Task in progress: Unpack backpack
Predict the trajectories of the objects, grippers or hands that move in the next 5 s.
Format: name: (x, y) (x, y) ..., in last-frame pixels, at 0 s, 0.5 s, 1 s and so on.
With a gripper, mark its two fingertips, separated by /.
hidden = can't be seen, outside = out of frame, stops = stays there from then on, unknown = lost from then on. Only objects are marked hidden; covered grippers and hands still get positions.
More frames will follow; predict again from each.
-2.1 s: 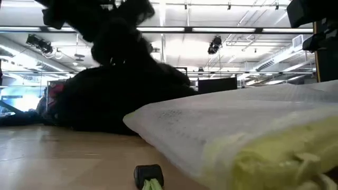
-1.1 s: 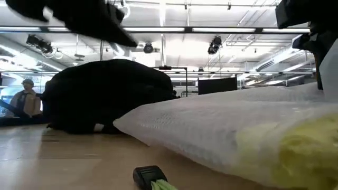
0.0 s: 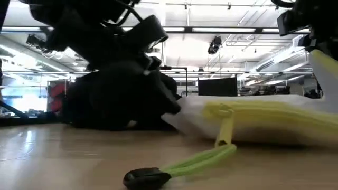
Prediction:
white mesh pouch with yellow zipper: (269, 117) (267, 120) (269, 118) (270, 117) (270, 116) (261, 113) (264, 100) (259, 97) (249, 108) (247, 108) (245, 111)
left gripper: (176, 113)/(181, 108) (174, 112)/(189, 95) (179, 115)/(190, 98) (183, 119)/(192, 102) (187, 120)/(194, 105) (191, 112)/(194, 107) (218, 82)/(222, 75) (210, 52)/(214, 44) (174, 66)/(178, 59) (167, 68)/(171, 61) (159, 76)/(163, 69)
right gripper: (325, 91)/(332, 90) (333, 98)/(337, 95) (325, 96)/(331, 94) (318, 94)/(324, 93) (302, 82)/(309, 82) (255, 33)/(259, 30) (256, 55)/(265, 58) (258, 69)/(267, 72) (245, 92)/(250, 94) (242, 95)/(248, 97) (239, 99)/(244, 101)

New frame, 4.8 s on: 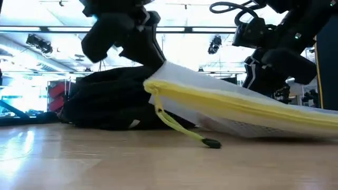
white mesh pouch with yellow zipper: (246, 109) (243, 116) (245, 116) (246, 117) (246, 118) (246, 118) (246, 118) (247, 117) (248, 117) (248, 114) (248, 111)
left gripper: (163, 69)/(167, 62) (152, 86)/(156, 80) (139, 77)/(143, 71) (126, 75)/(129, 69) (128, 79)/(132, 69) (137, 85)/(140, 66) (144, 92)/(151, 66) (151, 101)/(165, 70) (159, 107)/(178, 74) (174, 101)/(186, 80) (182, 87)/(190, 73)
right gripper: (241, 97)/(246, 99) (236, 103)/(241, 104) (235, 102)/(240, 103) (226, 87)/(231, 89) (221, 71)/(225, 74) (223, 60)/(227, 65) (223, 54)/(227, 59) (220, 54)/(224, 60) (217, 55)/(222, 61) (217, 55)/(221, 61) (220, 64)/(225, 71)

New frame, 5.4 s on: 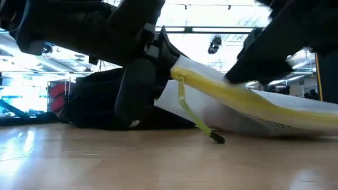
white mesh pouch with yellow zipper: (248, 107) (250, 109) (252, 106) (254, 105) (254, 104) (255, 103) (253, 105) (249, 109) (245, 111) stops
left gripper: (185, 71)/(192, 62) (184, 67)/(190, 58) (192, 58)/(199, 49) (195, 56)/(202, 46) (196, 55)/(203, 45) (200, 51)/(206, 41) (196, 62)/(202, 51) (184, 89)/(188, 72) (172, 105)/(176, 86) (165, 98)/(173, 77) (172, 87)/(183, 63)
right gripper: (224, 77)/(231, 83) (192, 77)/(197, 94) (182, 82)/(189, 99) (204, 94)/(204, 110) (184, 92)/(191, 105) (181, 95)/(185, 103) (207, 113)/(211, 119) (249, 124)/(255, 130) (259, 116)/(265, 121) (240, 110)/(245, 115) (231, 108)/(236, 113)

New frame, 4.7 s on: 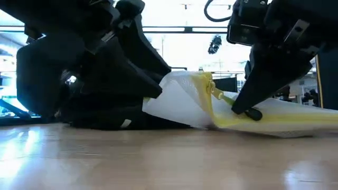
black backpack: (126, 99) (126, 99) (126, 99) (126, 99) (126, 99) (126, 99) (125, 99) (122, 99) (119, 99) stops
left gripper: (160, 94)/(171, 71) (179, 82)/(190, 58) (201, 86)/(208, 63) (211, 93)/(215, 73) (213, 87)/(212, 73) (199, 83)/(197, 68) (182, 82)/(180, 66) (166, 88)/(166, 69) (149, 94)/(151, 73) (152, 92)/(151, 75) (155, 91)/(153, 75)
right gripper: (232, 109)/(237, 113) (230, 108)/(234, 113) (228, 107)/(233, 112) (227, 107)/(232, 111) (239, 111)/(244, 116) (288, 115)/(292, 118) (333, 117)/(337, 120) outside outside (329, 116)/(337, 119) (312, 124)/(329, 128)

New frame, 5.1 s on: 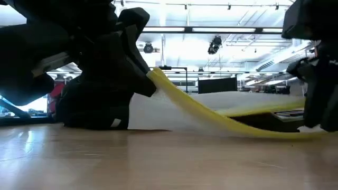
white mesh pouch with yellow zipper: (238, 110) (235, 106) (235, 107) (233, 106) (233, 105) (232, 105) (230, 105) (229, 105) (227, 105) (230, 107) (232, 108)
black calculator: (269, 120) (268, 118) (268, 119) (265, 115) (261, 113) (256, 111) (253, 111) (253, 112) (254, 114) stops
right gripper: (308, 126)/(327, 130) (276, 103)/(289, 109) (259, 107)/(277, 120) (245, 102)/(253, 117) (246, 98)/(252, 110) (252, 99)/(257, 108) (256, 98)/(261, 107) (261, 100)/(266, 109) (261, 96)/(266, 103) (267, 93)/(278, 97) (283, 102)/(303, 103)

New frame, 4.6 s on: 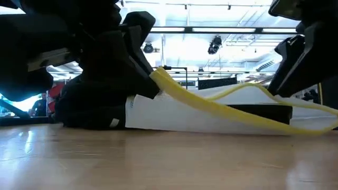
white mesh pouch with yellow zipper: (231, 108) (232, 108) (231, 107) (229, 107) (227, 106) (224, 105) (221, 104) (224, 106) (227, 107) (226, 106) (226, 115)
black calculator: (255, 115) (255, 115) (254, 115) (254, 115) (253, 115) (251, 105) (252, 93) (271, 67) (289, 41) (272, 21) (293, 11)
right gripper: (268, 93)/(281, 96) (286, 105)/(308, 105) (281, 105)/(300, 109) (270, 103)/(283, 111) (259, 100)/(267, 112) (260, 93)/(266, 105) (264, 81)/(269, 93) (280, 51)/(287, 62) (296, 21)/(305, 32) (281, 0)/(290, 8) outside

